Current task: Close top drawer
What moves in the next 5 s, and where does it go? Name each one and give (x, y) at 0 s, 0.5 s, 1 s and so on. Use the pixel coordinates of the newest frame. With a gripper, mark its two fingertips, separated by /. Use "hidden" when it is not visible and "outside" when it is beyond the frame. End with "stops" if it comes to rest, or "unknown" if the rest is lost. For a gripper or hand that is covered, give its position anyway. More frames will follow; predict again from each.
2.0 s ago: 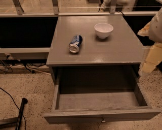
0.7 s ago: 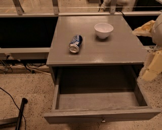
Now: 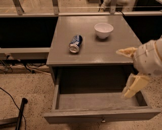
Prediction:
robot gripper: (116, 52)/(123, 97) (114, 59)/(115, 102) (116, 72)/(115, 105) (120, 89)/(119, 108) (124, 105)/(124, 110) (125, 106)/(125, 110) (126, 108)/(125, 110) (125, 110)/(125, 112) (123, 111)/(122, 115) (119, 118)/(119, 121) (119, 122)/(119, 127)

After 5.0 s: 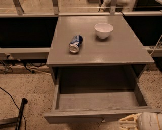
gray wooden drawer: (100, 95) (100, 95) (100, 95) (100, 94) (99, 90) (98, 85) (97, 78) (97, 78) (97, 78) (96, 75) (96, 73)
robot gripper: (119, 122)/(119, 127) (119, 122)/(119, 127) (118, 121)/(119, 125) (117, 118)/(118, 121) (115, 110)/(115, 112) (113, 104)/(113, 106) (108, 96)/(108, 98) (109, 96)/(109, 98) (110, 95)/(110, 97) (112, 91)/(113, 92) (114, 87)/(114, 89)

